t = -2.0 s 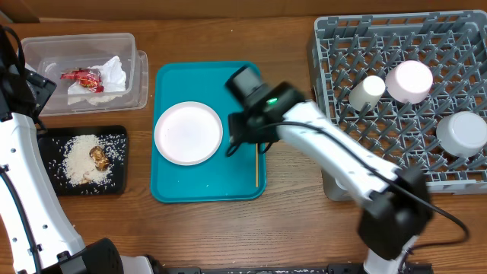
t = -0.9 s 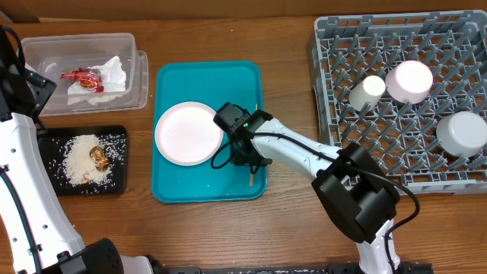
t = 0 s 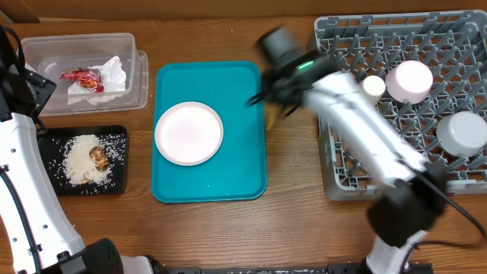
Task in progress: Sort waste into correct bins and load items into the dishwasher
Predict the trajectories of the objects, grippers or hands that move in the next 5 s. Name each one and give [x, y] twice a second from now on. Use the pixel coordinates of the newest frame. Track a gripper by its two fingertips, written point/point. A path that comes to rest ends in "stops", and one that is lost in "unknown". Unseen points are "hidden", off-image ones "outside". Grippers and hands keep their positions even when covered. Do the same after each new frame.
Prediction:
wooden chopstick: [272, 88] [343, 47] [335, 59] hidden hidden hidden hidden hidden hidden hidden hidden
pale pink plate: [189, 133] [189, 133] [189, 133] [189, 133] [189, 133] [189, 133] [189, 133] [189, 133] [192, 129] [234, 93] [366, 7]
robot's right gripper: [281, 84]/[281, 84] [335, 61]/[337, 61] [334, 67]/[342, 67] [309, 81]/[320, 82] [221, 115]/[242, 116] [207, 150]/[222, 151] [206, 152]/[220, 153] [216, 143]/[226, 144] [218, 144]/[221, 145] [261, 81]/[262, 81] [418, 10]/[419, 11]

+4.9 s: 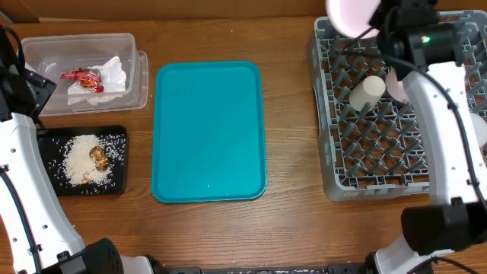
pale pink plate: [358, 6] [396, 8] [391, 28] [387, 30] [383, 34] [380, 38] [377, 44] stops
robot's right gripper: [404, 9]/[405, 9] [442, 12]/[443, 12] [435, 30]/[435, 30] [430, 31]/[430, 31] [420, 40]/[420, 40] [420, 40]/[420, 40] [383, 29]/[401, 32] [431, 25]/[456, 51] [420, 116]/[449, 157] [397, 146]/[427, 185] [394, 141]/[423, 179]

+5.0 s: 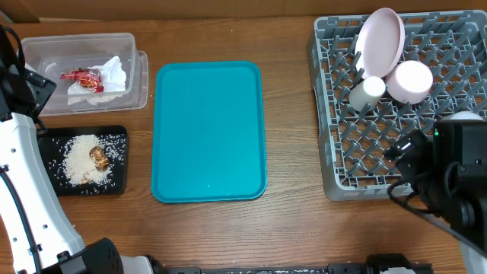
robot's left gripper: [3, 139]/[31, 96] [3, 139]/[31, 96] [3, 139]/[31, 96] [3, 139]/[31, 96] [3, 139]/[31, 96] [3, 139]/[31, 96] [3, 139]/[31, 96] [55, 141]/[93, 103] [82, 205]/[121, 171] [135, 164]/[172, 158] [142, 161]/[179, 159]
robot's right gripper: [394, 141]/[423, 179] [361, 134]/[390, 147] [345, 155]/[377, 149] [353, 153]/[389, 151] [361, 150]/[398, 152] stops

